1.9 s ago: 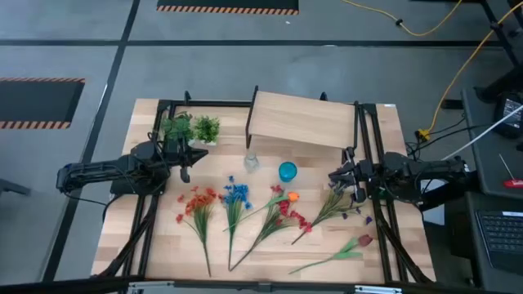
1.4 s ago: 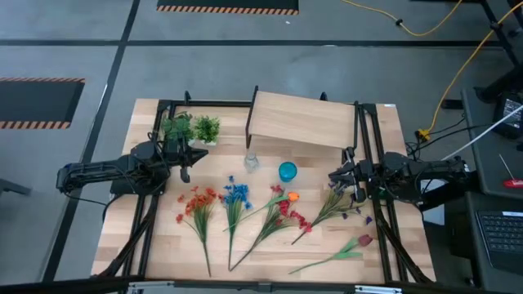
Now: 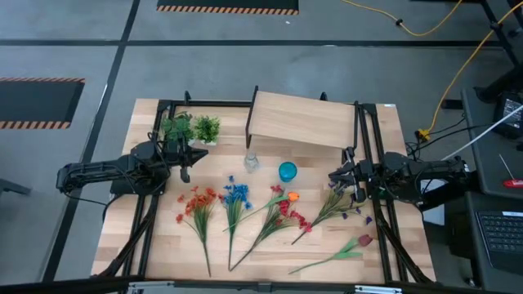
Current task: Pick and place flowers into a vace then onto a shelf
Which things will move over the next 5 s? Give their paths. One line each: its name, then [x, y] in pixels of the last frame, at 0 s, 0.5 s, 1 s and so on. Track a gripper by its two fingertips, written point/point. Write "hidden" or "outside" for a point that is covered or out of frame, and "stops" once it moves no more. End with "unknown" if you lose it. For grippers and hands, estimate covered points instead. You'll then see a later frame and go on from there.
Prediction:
robot's left gripper: [209, 152]/[209, 152] [209, 152]/[209, 152] [209, 152]/[209, 152] [209, 152]/[209, 152] [209, 152]/[209, 152] [209, 152]/[209, 152] [209, 151]/[209, 152] [210, 159]/[210, 159] [213, 158]/[213, 158] [217, 155]/[217, 155] [227, 160]/[227, 161]
robot's right gripper: [329, 177]/[329, 176] [329, 177]/[329, 176] [329, 177]/[329, 176] [329, 177]/[329, 176] [329, 177]/[329, 176] [329, 177]/[329, 176] [329, 177]/[329, 176] [329, 177]/[329, 175] [330, 174]/[329, 172] [330, 167]/[330, 165] [321, 169]/[320, 167]

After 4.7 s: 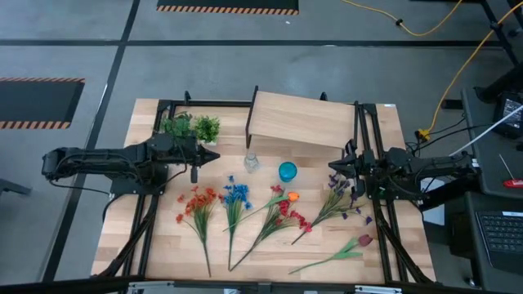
robot's left gripper: [221, 156]/[221, 156] [231, 164]/[231, 164] [242, 184]/[242, 184] [254, 194]/[254, 194] [260, 196]/[260, 196] [261, 193]/[261, 194] [262, 184]/[262, 193] [262, 187]/[262, 199] [264, 194]/[264, 206] [265, 204]/[264, 216] [265, 202]/[266, 214]
robot's right gripper: [329, 166]/[328, 165] [315, 170]/[315, 168] [311, 172]/[311, 171] stops

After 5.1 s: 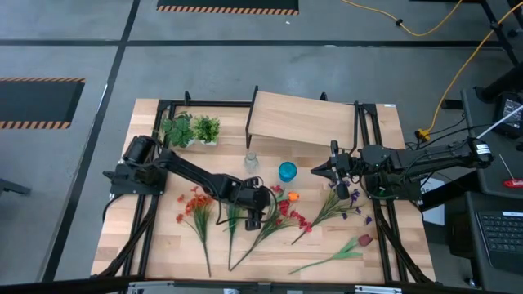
orange tulip: [265, 208] [265, 208] [265, 208] [265, 207] [266, 204] [264, 188] [254, 174] [248, 157] [249, 144] [254, 143] [259, 142]
robot's left gripper: [265, 202]/[266, 213] [264, 201]/[266, 212] [267, 197]/[269, 207] [266, 204]/[267, 207] [268, 203]/[268, 204] [265, 187]/[265, 187] [259, 174]/[259, 174] [252, 151]/[252, 151] [253, 137]/[253, 138] [265, 134]/[265, 135] [268, 137]/[268, 137]

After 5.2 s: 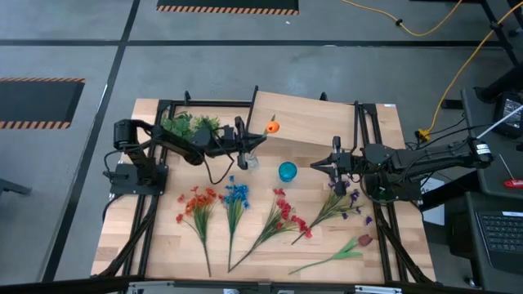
robot's left gripper: [266, 137]/[266, 137] [263, 141]/[263, 141] [264, 143]/[264, 147] [263, 139]/[265, 146] [261, 140]/[262, 148] [247, 157]/[247, 164] [239, 163]/[239, 168] [239, 169]/[238, 172] [239, 178]/[239, 178] [237, 190]/[237, 190] [237, 198]/[237, 198]
robot's right gripper: [311, 167]/[311, 165] [311, 167]/[311, 165] [311, 167]/[311, 165] [311, 167]/[311, 165] [311, 168]/[311, 166] [311, 168]/[311, 166] [309, 169]/[309, 167] [307, 170]/[307, 169] [299, 172]/[299, 171] stops

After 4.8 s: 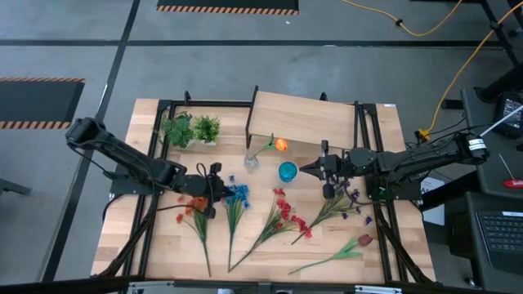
robot's left gripper: [236, 195]/[236, 195] [241, 205]/[241, 205] [257, 220]/[257, 220] [262, 223]/[262, 223] [263, 222]/[264, 229] [263, 222]/[265, 234] [263, 225]/[265, 236] [264, 223]/[266, 234] [262, 224]/[265, 235] [260, 227]/[262, 235] [263, 232]/[263, 232]
robot's right gripper: [300, 170]/[300, 169] [300, 176]/[300, 176] [301, 182]/[301, 181] [308, 199]/[308, 198] stops

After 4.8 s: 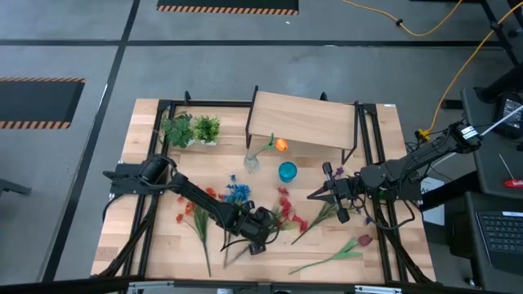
red flower bunch: [272, 225] [271, 222] [269, 220] [266, 210] [262, 192] [257, 172] [255, 151] [258, 139] [262, 134] stops
robot's left gripper: [261, 229]/[262, 233] [263, 233]/[263, 233] [267, 226]/[267, 226] [255, 202]/[255, 203] [249, 193]/[249, 194] [246, 172]/[246, 172] [248, 151]/[248, 152] [249, 140]/[249, 140] [256, 134]/[256, 134] stops

